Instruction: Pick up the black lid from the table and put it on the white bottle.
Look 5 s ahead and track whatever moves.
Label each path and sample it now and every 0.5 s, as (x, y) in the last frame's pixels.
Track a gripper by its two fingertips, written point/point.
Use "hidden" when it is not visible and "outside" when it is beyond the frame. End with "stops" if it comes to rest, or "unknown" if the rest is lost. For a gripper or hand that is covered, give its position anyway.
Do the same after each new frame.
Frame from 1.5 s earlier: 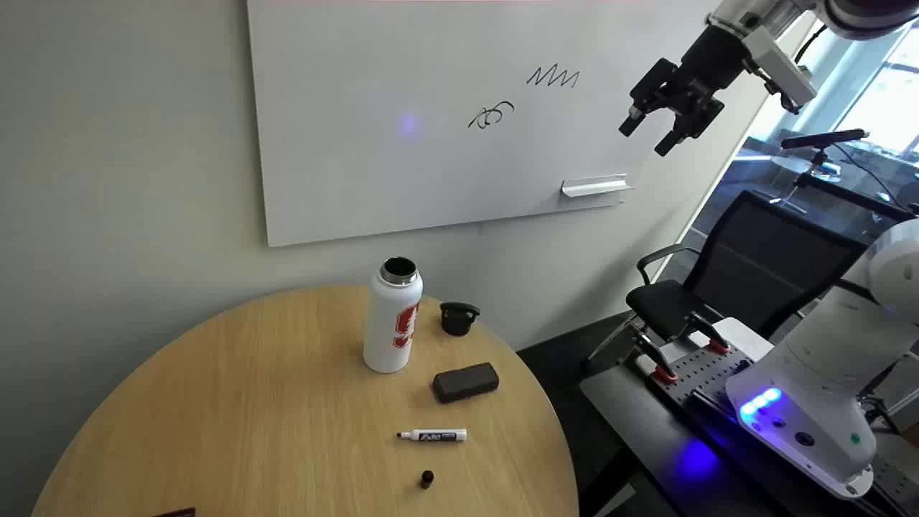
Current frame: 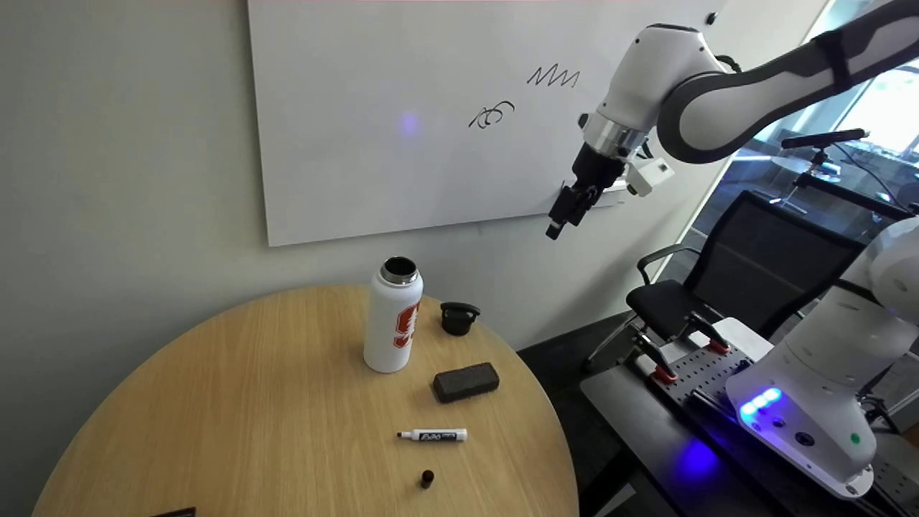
black bottle lid: (458, 317) (458, 317) (458, 317) (458, 317) (458, 317) (458, 317) (458, 317) (458, 316) (465, 299) (473, 267) (470, 242)
gripper: (571, 223)/(551, 236) (558, 227)/(541, 241) (518, 247)/(512, 269) (478, 269)/(479, 293) (467, 282)/(468, 306) (462, 290)/(463, 313) (461, 298)/(460, 318) (459, 308)/(459, 314) (463, 294)/(462, 299) (480, 255)/(481, 261) (470, 230)/(472, 236)

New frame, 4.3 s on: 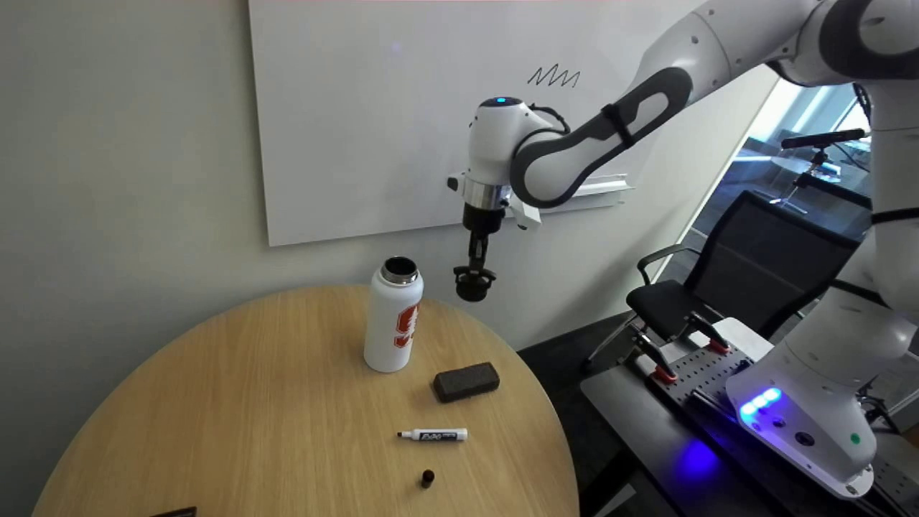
black bottle lid: (472, 283) (474, 249) (461, 241) (450, 244) (438, 246) (419, 246) (406, 248) (400, 251) stops
gripper: (473, 275)/(472, 280) (477, 236)/(478, 242) (459, 231)/(462, 238) (451, 232)/(454, 240) (436, 232)/(439, 239) (418, 233)/(421, 240) (404, 232)/(406, 239) (397, 237)/(400, 243) (399, 240)/(402, 246) (402, 240)/(405, 247) (399, 232)/(408, 252)

